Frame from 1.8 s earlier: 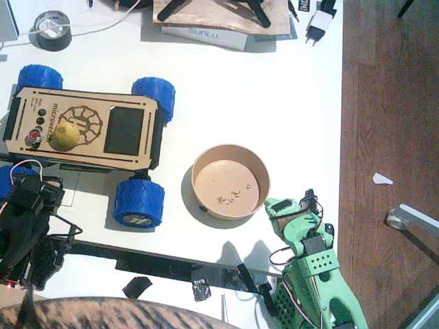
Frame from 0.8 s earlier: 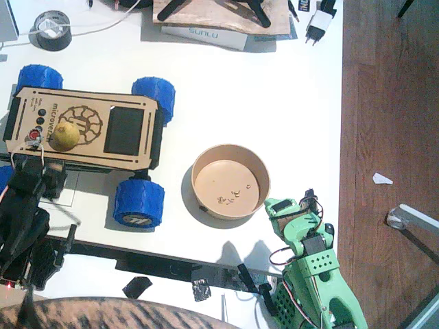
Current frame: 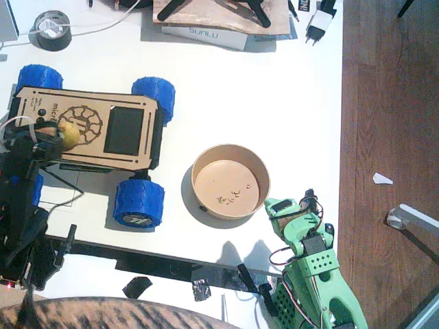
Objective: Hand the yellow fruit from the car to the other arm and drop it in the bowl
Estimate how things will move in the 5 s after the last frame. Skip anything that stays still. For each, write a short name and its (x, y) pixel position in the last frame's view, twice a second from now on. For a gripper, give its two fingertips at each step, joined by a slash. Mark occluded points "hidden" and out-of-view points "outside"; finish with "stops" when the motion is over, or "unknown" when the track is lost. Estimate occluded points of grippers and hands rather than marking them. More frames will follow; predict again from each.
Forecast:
left gripper: (54, 129)/(57, 132) (32, 123)/(35, 128) (23, 112)/(35, 130) (25, 110)/(40, 135) (34, 111)/(48, 138) (43, 111)/(55, 140) (49, 111)/(58, 141) (59, 110)/(63, 141) (63, 115)/(64, 143) (65, 123)/(64, 144) (66, 125)/(64, 144)

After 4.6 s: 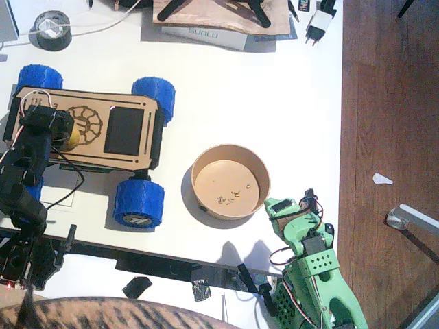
yellow fruit: (67, 135) (67, 135) (59, 131) (110, 158) (149, 196) (183, 225) (191, 234) (205, 237) (206, 227) (208, 219) (211, 212)
left gripper: (66, 125)/(64, 144) (66, 125)/(64, 144) (56, 116)/(56, 142) (106, 145)/(101, 171) (147, 181)/(140, 207) (180, 209)/(174, 235) (188, 219)/(184, 245) (201, 222)/(199, 248) (201, 213)/(201, 239) (202, 205)/(204, 231) (204, 199)/(206, 225)
right gripper: (266, 201)/(269, 205) (266, 201)/(269, 205) (267, 200)/(270, 204) (268, 199)/(270, 204) (261, 193)/(263, 197) (236, 215)/(239, 218) (216, 238)/(223, 232) (198, 260)/(220, 234) (191, 249)/(217, 225) (188, 241)/(215, 219) (192, 232)/(219, 213)

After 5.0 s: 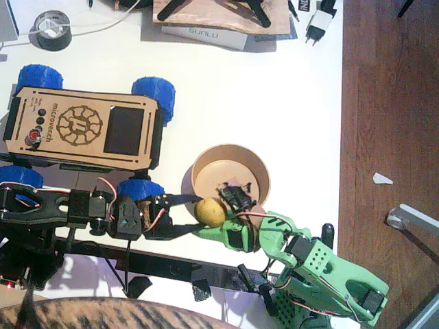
yellow fruit: (211, 212) (213, 206) (212, 206) (214, 208) (216, 208) (210, 208) (177, 226) (155, 234) (156, 235) (160, 236) (165, 236)
left gripper: (204, 199)/(206, 225) (206, 193)/(208, 219) (205, 193)/(208, 219) (207, 195)/(210, 221) (208, 196)/(212, 222) (202, 195)/(205, 222) (172, 212)/(170, 237) (153, 219)/(147, 243) (155, 220)/(147, 243) (159, 221)/(151, 244) (162, 221)/(155, 244)
right gripper: (192, 232)/(219, 213) (202, 222)/(219, 210) (202, 222)/(219, 210) (198, 226)/(222, 209) (196, 229)/(224, 206) (195, 228)/(221, 201) (198, 222)/(220, 196) (198, 225)/(218, 197) (184, 228)/(204, 201) (173, 234)/(193, 210) (164, 241)/(184, 219)

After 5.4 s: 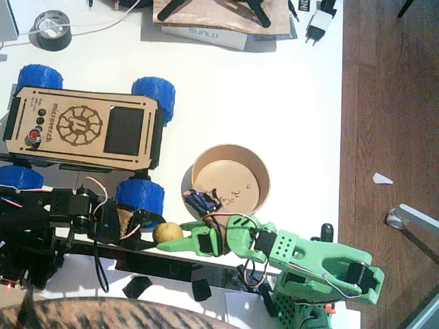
yellow fruit: (168, 236) (168, 235) (169, 234) (170, 233) (172, 228) (180, 213) (211, 164) (241, 148) (247, 152) (250, 156) (247, 162)
left gripper: (165, 221)/(158, 245) (166, 221)/(159, 244) (167, 219)/(161, 242) (168, 217)/(161, 242) (155, 190)/(148, 230) (132, 165)/(126, 212) (85, 165)/(85, 192) (57, 179)/(56, 196) (56, 193)/(56, 203) (54, 202)/(56, 206) (54, 202)/(56, 206)
right gripper: (156, 246)/(176, 227) (151, 242)/(171, 222) (154, 234)/(170, 223) (155, 233)/(171, 222) (157, 229)/(173, 218) (166, 212)/(180, 205) (199, 156)/(210, 161) (235, 134)/(240, 152) (243, 139)/(248, 158) (247, 143)/(252, 164) (245, 150)/(252, 170)

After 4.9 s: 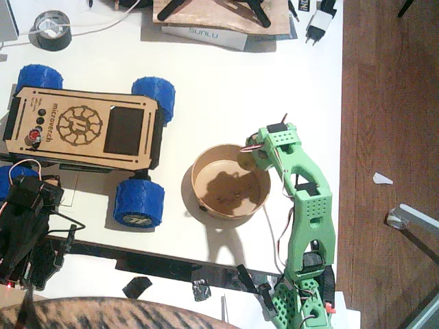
yellow fruit: (249, 159) (243, 170) (237, 169) (231, 167) (225, 167) (220, 170) stops
right gripper: (246, 147)/(253, 167) (240, 158)/(250, 177) (240, 155)/(251, 175) (241, 151)/(253, 172) (247, 149)/(258, 168) (268, 150)/(271, 163) (289, 157)/(290, 166) (288, 173)/(289, 180) (287, 188)/(289, 194) (287, 196)/(288, 201) (285, 198)/(287, 204)

